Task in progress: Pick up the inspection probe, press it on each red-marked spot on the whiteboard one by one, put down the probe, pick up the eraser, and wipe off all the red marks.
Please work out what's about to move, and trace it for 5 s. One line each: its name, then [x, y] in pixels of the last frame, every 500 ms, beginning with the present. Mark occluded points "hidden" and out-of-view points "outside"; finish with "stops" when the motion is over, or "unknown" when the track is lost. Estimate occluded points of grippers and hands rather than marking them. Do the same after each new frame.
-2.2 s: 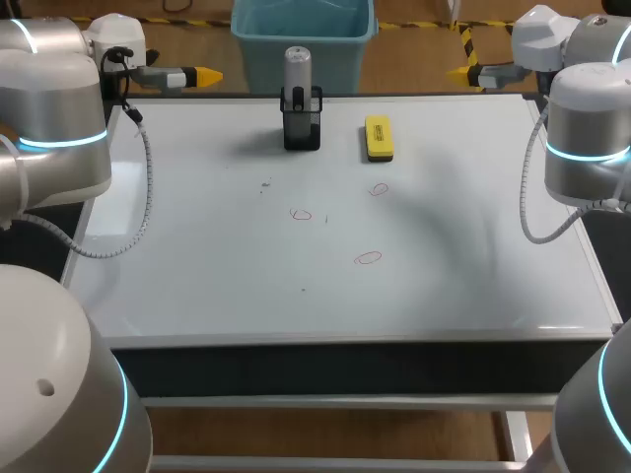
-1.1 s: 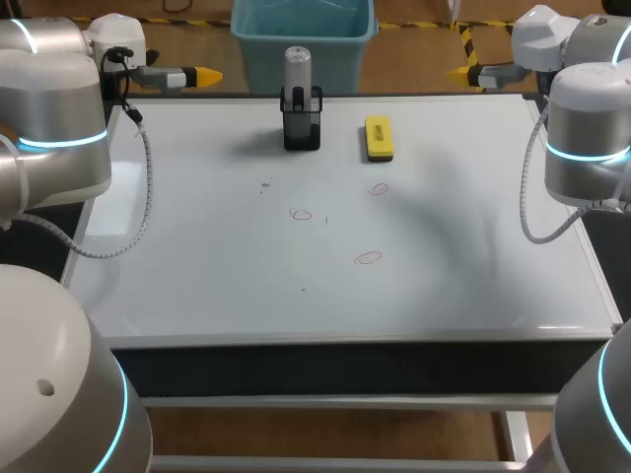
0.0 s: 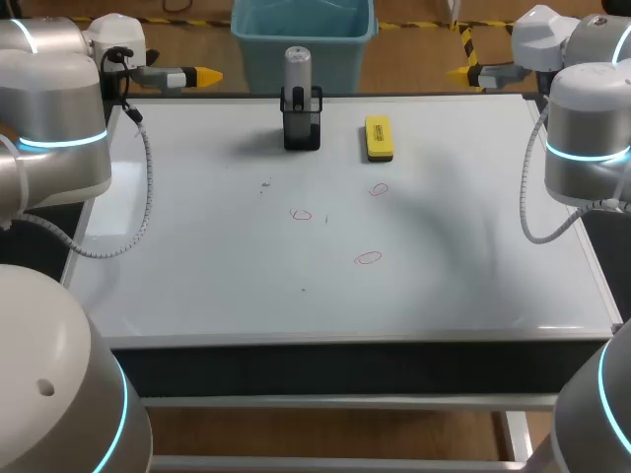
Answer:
robot's left gripper: [186, 63] [186, 63] [187, 63] [211, 62] [243, 59] [266, 62] [282, 61] [300, 67] [309, 66] stops

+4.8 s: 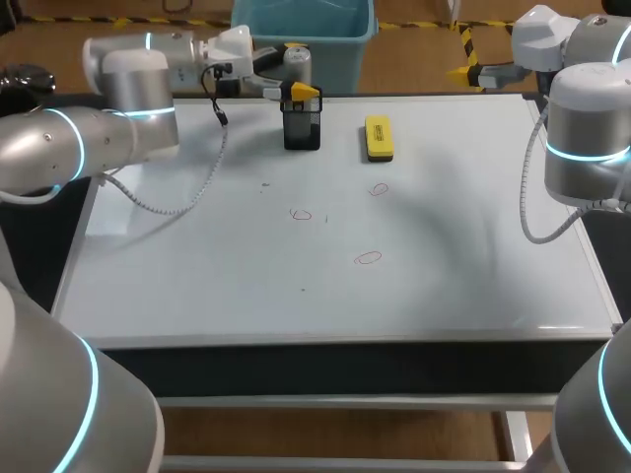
silver inspection probe: [298, 95] [300, 91] [299, 84] [297, 73] [295, 50] [282, 67] [267, 85] [246, 108] [223, 126] [210, 135] [202, 138]
robot's left gripper: [313, 67] [315, 68] [316, 64] [313, 49] [311, 25] [303, 26] [283, 60] [260, 83] [234, 102] [221, 110] [213, 112]

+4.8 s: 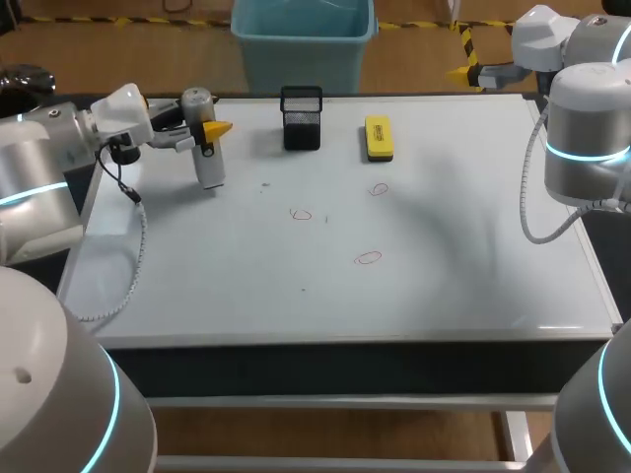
robot's right gripper: [478, 53] [478, 53] [440, 58] [402, 71] [396, 86] [393, 86] [387, 93] [389, 105] [391, 122] [386, 132] [383, 139]

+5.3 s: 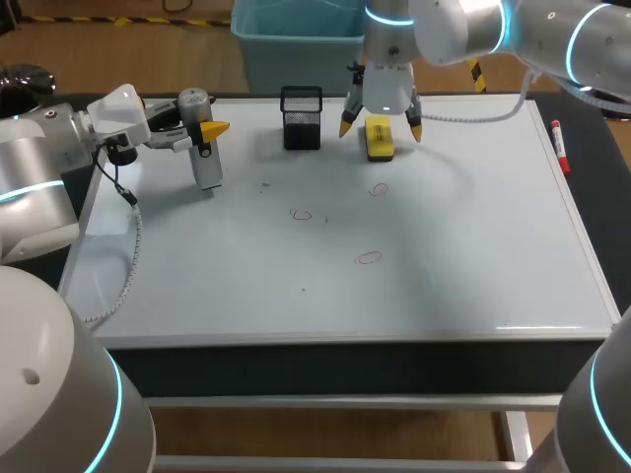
silver inspection probe: [201, 138] [201, 138] [201, 138] [201, 138] [201, 138] [201, 138] [201, 138] [201, 138] [201, 138] [204, 137] [224, 140]
yellow whiteboard eraser: [379, 138] [380, 138] [384, 135] [406, 124] [446, 110] [479, 110] [502, 118] [504, 129] [502, 133] stops
robot's left gripper: [212, 111] [212, 111] [212, 111] [212, 111] [212, 111] [212, 111] [212, 111] [212, 111] [212, 111] [212, 111] [237, 110]
robot's right gripper: [381, 138] [381, 138] [383, 137] [407, 122] [449, 108] [483, 108] [504, 117] [506, 129] stops

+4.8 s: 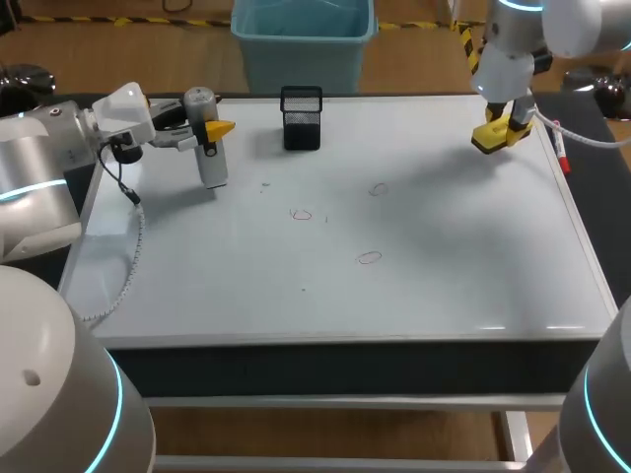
silver inspection probe: [206, 137] [244, 143] [277, 151] [291, 161] [295, 164] [298, 164] [301, 164] [301, 164] [278, 154] [238, 143] [212, 138]
robot's left gripper: [220, 110] [257, 115] [290, 124] [305, 136] [310, 139] [314, 139] [318, 142] [318, 142] [300, 130] [251, 115] [218, 112]

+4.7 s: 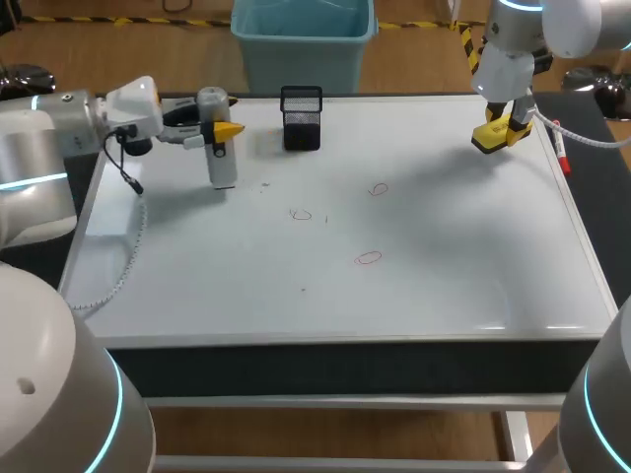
silver inspection probe: [218, 138] [208, 138] [197, 139] stops
yellow whiteboard eraser: [501, 133] [501, 133] [501, 133] [488, 133] [437, 159] [386, 186] [339, 209] [310, 216] [292, 215] [289, 213] [302, 207]
robot's left gripper: [232, 112] [214, 109] [206, 113] stops
robot's right gripper: [503, 132] [503, 132] [503, 132] [492, 133] [434, 156] [387, 188] [339, 206] [310, 215] [292, 214] [290, 213] [304, 208]

